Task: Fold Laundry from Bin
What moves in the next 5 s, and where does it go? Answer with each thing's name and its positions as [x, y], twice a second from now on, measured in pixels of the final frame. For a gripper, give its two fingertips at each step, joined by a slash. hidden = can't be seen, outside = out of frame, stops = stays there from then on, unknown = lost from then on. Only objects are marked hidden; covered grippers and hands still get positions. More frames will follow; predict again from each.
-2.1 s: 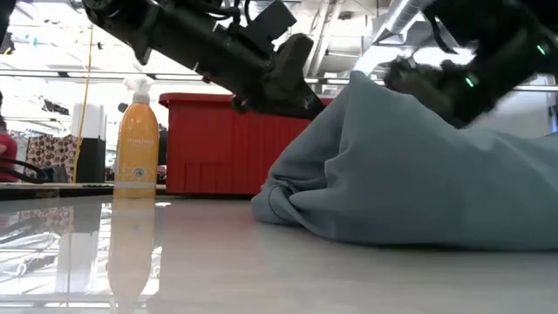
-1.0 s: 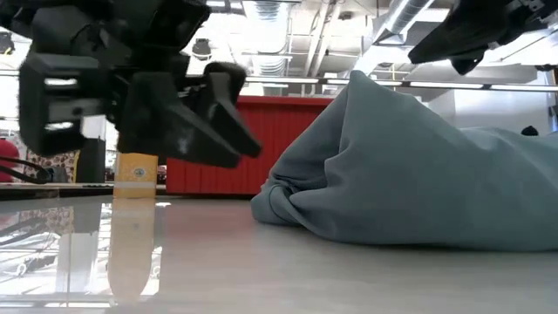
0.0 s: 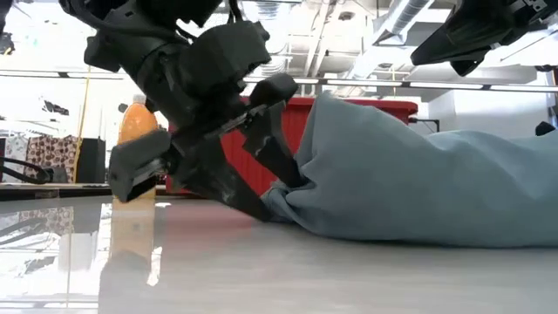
grey-blue garment: [427, 181] [427, 181] [427, 176] [424, 173] [417, 174] [411, 175] [405, 176] stops
left gripper: [269, 218]/[305, 184] [288, 212]/[298, 192] [295, 200]/[301, 184] [294, 196]/[300, 180] [284, 200]/[290, 183] [273, 207]/[279, 187] [263, 212]/[269, 190] stops
right gripper: [412, 61]/[462, 75] [395, 94]/[452, 98] [399, 84]/[455, 92] [406, 84]/[461, 93] [409, 106]/[454, 113] [412, 132]/[444, 137] [414, 153]/[435, 157] [412, 154]/[431, 158] [410, 155]/[427, 159] [415, 155]/[428, 159] [417, 155]/[427, 159]

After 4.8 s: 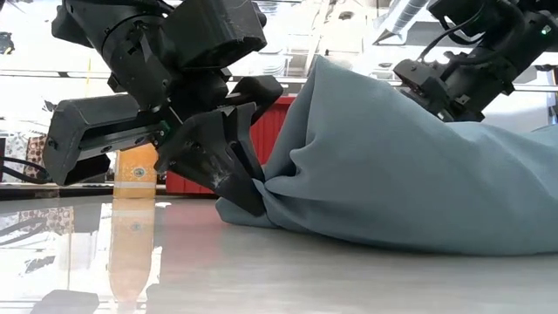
grey-blue garment: [405, 176] [405, 176] [405, 175] [397, 166] [382, 159] [378, 167] [373, 165] stops
left gripper: [263, 215]/[269, 193] [263, 215]/[269, 193] [263, 215]/[269, 193] [251, 200]/[258, 179] [223, 185]/[231, 166] [210, 180]/[217, 164] [215, 135]/[220, 126] [223, 120]/[231, 115] [245, 140]/[258, 129] [272, 138]/[283, 125] [288, 137]/[296, 126]
right gripper: [417, 155]/[427, 159] [417, 155]/[427, 159] [426, 159]/[434, 162] [421, 140]/[427, 144] [409, 97]/[416, 101] [420, 85]/[428, 90] [432, 102]/[441, 106] [440, 113]/[449, 118] [432, 100]/[442, 107] [418, 81]/[428, 89] [405, 70]/[414, 77]

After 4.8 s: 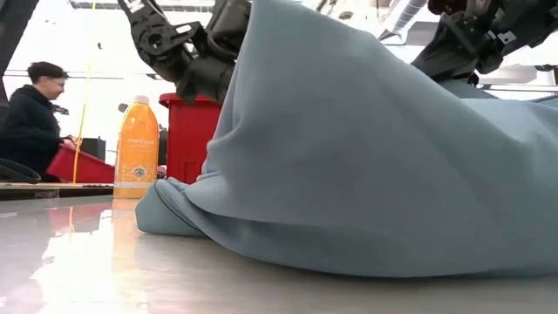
grey-blue garment: [371, 162] [371, 162] [372, 161] [371, 162] [371, 156] [370, 153] [366, 166] [368, 166] [374, 161] [381, 155] [384, 154]
left gripper: [288, 135]/[296, 124] [290, 139]/[296, 130] [292, 143]/[296, 137] [292, 104]/[298, 97] [286, 59]/[293, 52] [282, 28]/[290, 21] [292, 35]/[301, 26] [286, 37]/[297, 29] [255, 50]/[281, 41] [225, 62]/[264, 53] [206, 101]/[239, 81]
right gripper: [408, 72]/[417, 78] [402, 68]/[410, 75] [395, 64]/[404, 71] [403, 70]/[412, 77] [408, 38]/[416, 44] [401, 3]/[411, 10] [368, 4]/[385, 17] [375, 20]/[409, 47] [382, 22]/[406, 42] [390, 25]/[402, 37] [389, 20]/[398, 28]

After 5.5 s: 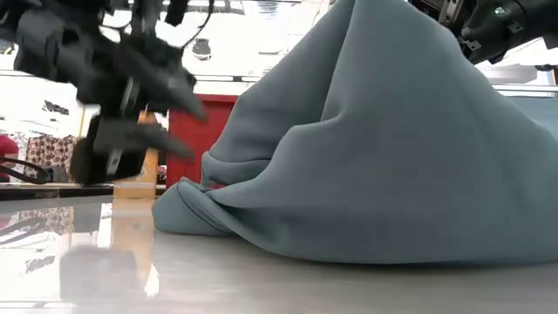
grey-blue garment: [384, 157] [384, 157] [389, 158] [392, 153] [337, 110] [368, 90] [359, 81] [334, 67] [324, 40] [344, 13] [319, 53]
left gripper: [194, 156]/[208, 119] [209, 181]/[227, 136] [250, 155]/[262, 119] [283, 106]/[287, 88] outside outside outside outside outside outside outside
right gripper: [384, 9]/[392, 16] [384, 9]/[392, 16] [392, 11]/[401, 18] [397, 7]/[405, 14] outside outside outside outside outside outside outside

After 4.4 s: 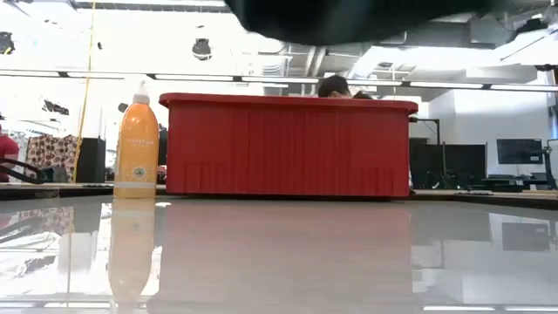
grey-blue garment: [349, 4] [324, 45] [336, 89] [366, 131] [344, 164] [335, 173] [329, 176] [324, 179] stops
left gripper: outside outside outside outside [209, 148]/[216, 144] [202, 147]/[210, 140] [192, 146]/[202, 136] [194, 137]/[204, 124] [242, 99]/[249, 81] [231, 161]/[253, 153] [240, 174]/[253, 167]
right gripper: outside outside outside outside [330, 118]/[338, 124] [331, 132]/[340, 138] [334, 150]/[343, 155] [336, 164]/[344, 168] [336, 164]/[344, 168] [336, 164]/[344, 168] [356, 147]/[366, 152]

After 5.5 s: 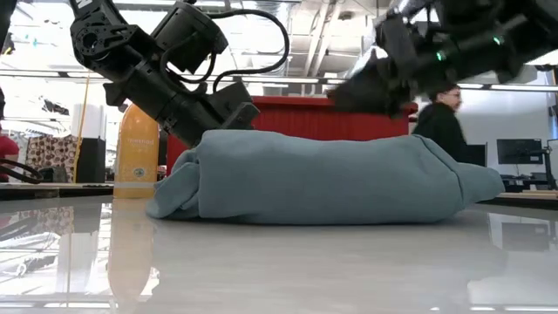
grey-blue garment: [322, 180] [321, 180] [320, 181] [320, 181] [330, 185] [417, 187] [490, 189] [497, 190] [493, 192] [473, 192] [453, 192]
left gripper: [242, 174]/[253, 169] [245, 159]/[254, 154] [247, 144]/[256, 139] [230, 105]/[241, 94] [221, 97]/[232, 85] [216, 103]/[223, 95] [218, 102]/[227, 94] [228, 93]/[240, 81] [228, 95]/[240, 81] [226, 97]/[237, 84] [224, 100]/[235, 88]
right gripper: [328, 94]/[336, 105] [318, 113]/[326, 121] [308, 132]/[316, 137] [263, 92]/[269, 99] [253, 166]/[266, 173] [336, 170]/[347, 176] [424, 168]/[435, 174] [436, 163]/[449, 169] [465, 169]/[478, 176] [433, 166]/[446, 175] [402, 163]/[415, 175]

